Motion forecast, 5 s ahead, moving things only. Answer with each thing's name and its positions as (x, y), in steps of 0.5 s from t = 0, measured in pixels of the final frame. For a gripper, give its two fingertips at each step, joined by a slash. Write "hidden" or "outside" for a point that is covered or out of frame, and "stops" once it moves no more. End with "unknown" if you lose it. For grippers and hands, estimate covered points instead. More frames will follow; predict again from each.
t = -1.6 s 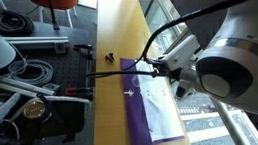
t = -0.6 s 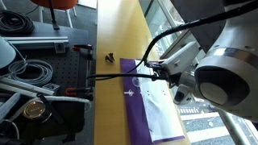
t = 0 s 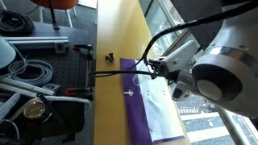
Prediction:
gripper: (145, 64)/(148, 62) (143, 65)/(153, 58) (144, 61)/(157, 51) (139, 53)/(151, 44) (140, 46)/(152, 36) (139, 39)/(152, 26) (135, 41)/(148, 27) (128, 46)/(142, 33) (127, 52)/(140, 40) (128, 51)/(133, 46) (131, 49)/(131, 48)

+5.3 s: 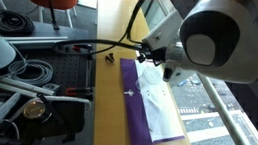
clear plastic cup with lid and straw: (148, 78) (152, 84) stops
gripper: (133, 48)/(134, 48) (144, 47)/(144, 46) (155, 53)/(156, 52) (157, 36)/(158, 36) (155, 29)/(155, 29) (150, 26)/(150, 25) (147, 33)/(148, 33) (147, 44)/(148, 44) (150, 43)/(150, 43) (149, 44)/(149, 44) (149, 46)/(149, 46)

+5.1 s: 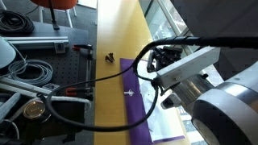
gripper: (149, 47)/(149, 47) (148, 47)/(149, 47) (150, 45)/(150, 45) (150, 45)/(151, 45) (149, 47)/(150, 47) (147, 49)/(148, 49) (148, 53)/(148, 53) (151, 61)/(158, 58) (154, 63)/(173, 55) (159, 56)/(179, 40) (156, 49)/(167, 28)

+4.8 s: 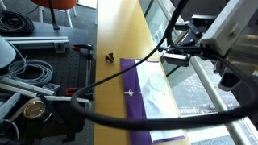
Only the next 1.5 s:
gripper: (158, 49)/(173, 29) (153, 59)/(157, 35) (149, 83)/(143, 60) (148, 82)/(140, 60)

